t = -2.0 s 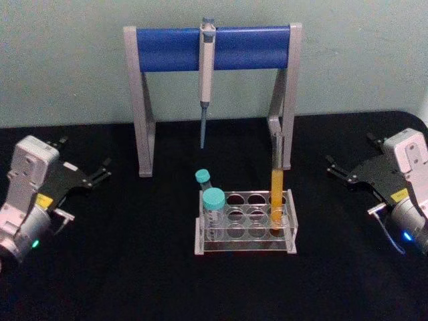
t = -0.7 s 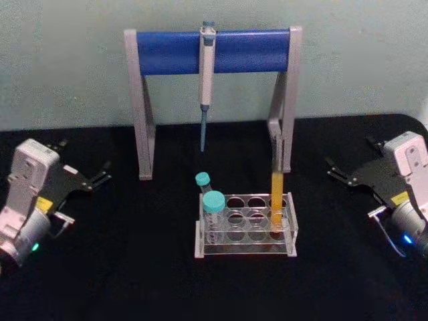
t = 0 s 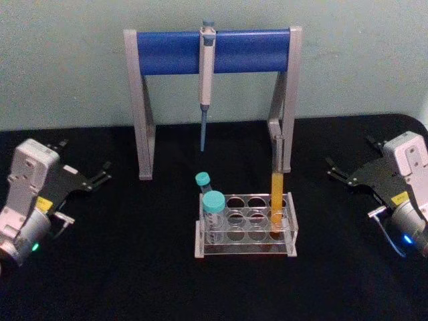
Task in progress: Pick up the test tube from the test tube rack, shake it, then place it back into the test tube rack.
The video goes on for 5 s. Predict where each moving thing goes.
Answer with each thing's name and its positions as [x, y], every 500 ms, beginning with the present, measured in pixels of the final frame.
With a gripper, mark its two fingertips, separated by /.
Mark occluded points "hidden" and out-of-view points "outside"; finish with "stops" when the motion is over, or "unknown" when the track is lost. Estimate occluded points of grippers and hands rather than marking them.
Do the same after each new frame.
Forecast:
robot's right gripper: [333, 163]/[371, 142] [332, 165]/[370, 143] [320, 183]/[357, 161] [295, 205]/[328, 183] [271, 197]/[303, 177] [260, 187]/[293, 170] [259, 187]/[291, 170] [265, 183]/[285, 172] [272, 180]/[280, 176] [271, 179]/[279, 175] [278, 174]/[287, 170]

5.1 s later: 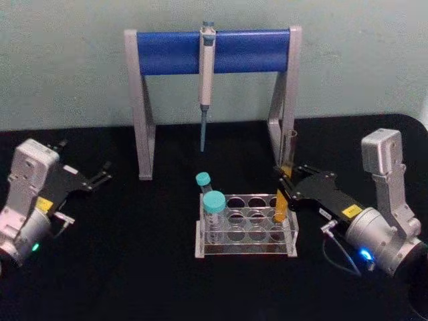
glass test tube with orange liquid: [285, 177] [275, 159] [266, 142] [256, 125] [282, 120] [275, 148] [249, 136] [271, 137] [286, 146] [260, 155] [249, 138]
robot's right gripper: [280, 172]/[288, 167] [281, 154]/[290, 149] [271, 133]/[280, 128] [250, 126]/[258, 121] [277, 123]/[285, 118] [266, 150]/[275, 144] [242, 137]/[250, 132] [266, 133]/[274, 128] [284, 146]/[293, 141] [252, 156]/[260, 150] [239, 134]/[247, 129]

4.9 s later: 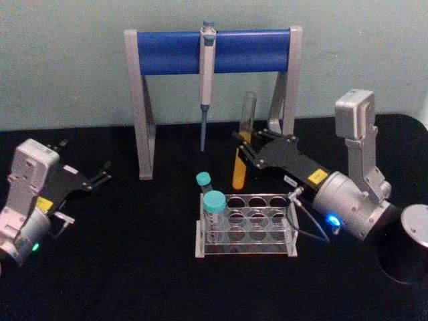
glass test tube with orange liquid: [244, 140] [267, 128] [291, 133] [271, 145] [262, 143] [267, 131] [272, 119] [273, 118] [273, 120] [272, 122] [275, 129]
robot's right gripper: [238, 140]/[246, 134] [261, 123]/[269, 119] [288, 130]/[296, 125] [270, 153]/[278, 147] [239, 141]/[247, 135] [256, 120]/[264, 115] [267, 118]/[275, 114] [267, 119]/[276, 115] [267, 119]/[275, 115] [266, 120]/[275, 116] [267, 124]/[275, 119]

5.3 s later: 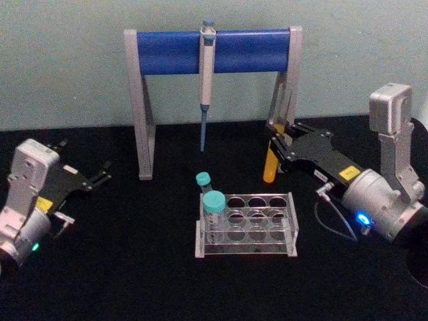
glass test tube with orange liquid: [278, 134] [282, 142] [286, 150] [289, 158] [287, 169] [283, 180] [281, 186] stops
robot's right gripper: [272, 132]/[281, 127] [283, 147]/[292, 143] [285, 156]/[294, 152] [283, 159]/[291, 154] [281, 169]/[289, 164] [278, 179]/[286, 175] [276, 185]/[284, 181] [276, 186]/[284, 181] [268, 189]/[291, 177] [263, 192]/[297, 174] [282, 198]/[317, 179]

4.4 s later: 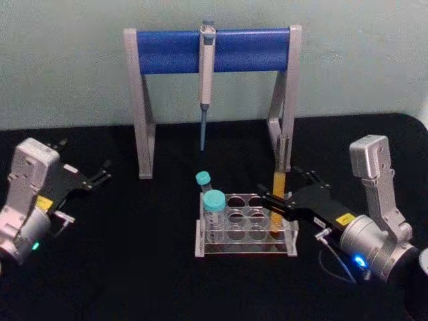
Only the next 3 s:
robot's right gripper: [263, 192]/[297, 175] [275, 197]/[310, 178] [315, 194]/[354, 178] [311, 201]/[349, 186] [308, 205]/[346, 190] stops

